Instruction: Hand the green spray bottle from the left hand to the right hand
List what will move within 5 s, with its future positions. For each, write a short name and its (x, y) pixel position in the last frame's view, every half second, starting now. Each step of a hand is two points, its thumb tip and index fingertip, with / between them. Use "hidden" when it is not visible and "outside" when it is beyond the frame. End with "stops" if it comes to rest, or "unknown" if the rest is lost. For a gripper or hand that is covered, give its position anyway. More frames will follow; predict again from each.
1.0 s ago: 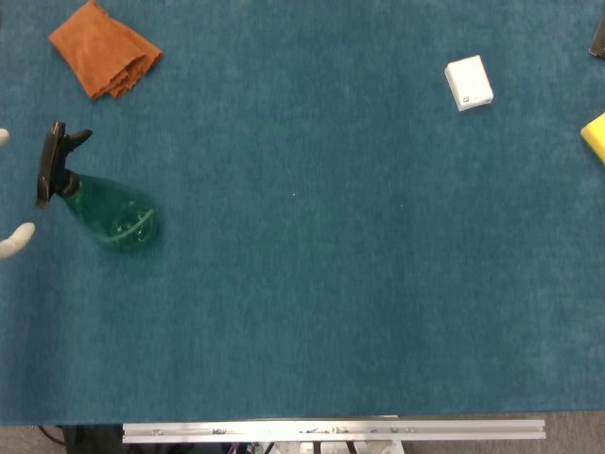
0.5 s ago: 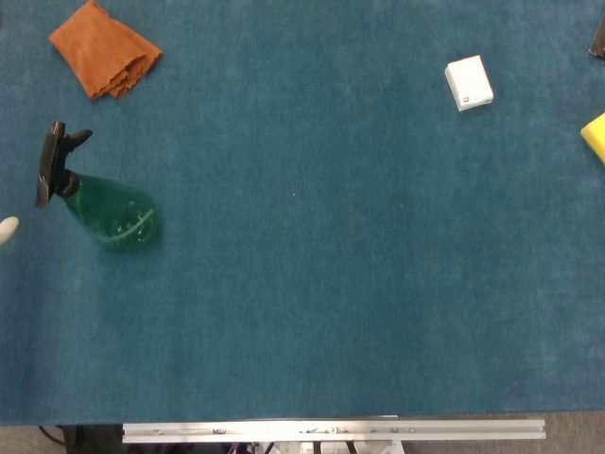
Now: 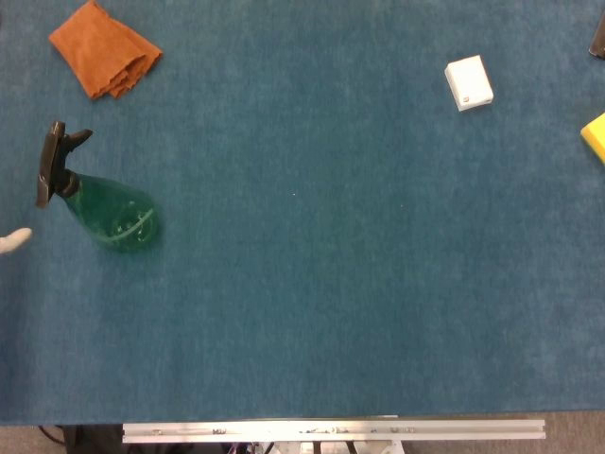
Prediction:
green spray bottle: (97, 195) (97, 195) (97, 195) (97, 195) (108, 199) (118, 190) (141, 183) (191, 185) (230, 176) (239, 170) (240, 163)
left robot hand: (27, 232)/(0, 137) (78, 248)/(55, 147) (112, 244)/(87, 148) (123, 246)/(99, 150) (139, 243)/(117, 152) (150, 230)/(140, 173) (176, 223)/(166, 170) (222, 226)/(211, 169) (257, 218)/(248, 161) (266, 210)/(255, 153) (267, 203)/(255, 147)
right robot hand: outside outside outside outside outside outside (530, 217)/(557, 85) (436, 213)/(456, 81) (360, 203)/(378, 74) (301, 192)/(319, 68) (256, 178)/(274, 64)

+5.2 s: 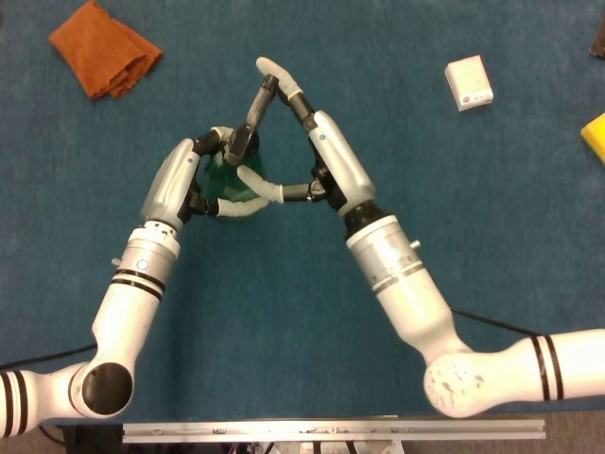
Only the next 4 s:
green spray bottle: (238, 160) (233, 156) (229, 152) (228, 148) (228, 147) (227, 142) (241, 130) (281, 129) (343, 154)
left robot hand: (266, 201)/(253, 145) (264, 198)/(250, 143) (261, 195)/(247, 141) (261, 194)/(246, 140) (259, 195)/(237, 123) (252, 193)/(220, 98) (233, 183)/(196, 81) (205, 174)/(168, 68) (194, 188)/(163, 79)
right robot hand: (241, 171)/(260, 62) (215, 149)/(236, 58) (211, 139)/(224, 59) (214, 130)/(226, 47) (220, 125)/(229, 43) (228, 117)/(237, 35) (251, 101)/(259, 19) (293, 99)/(294, 15) (359, 124)/(351, 41)

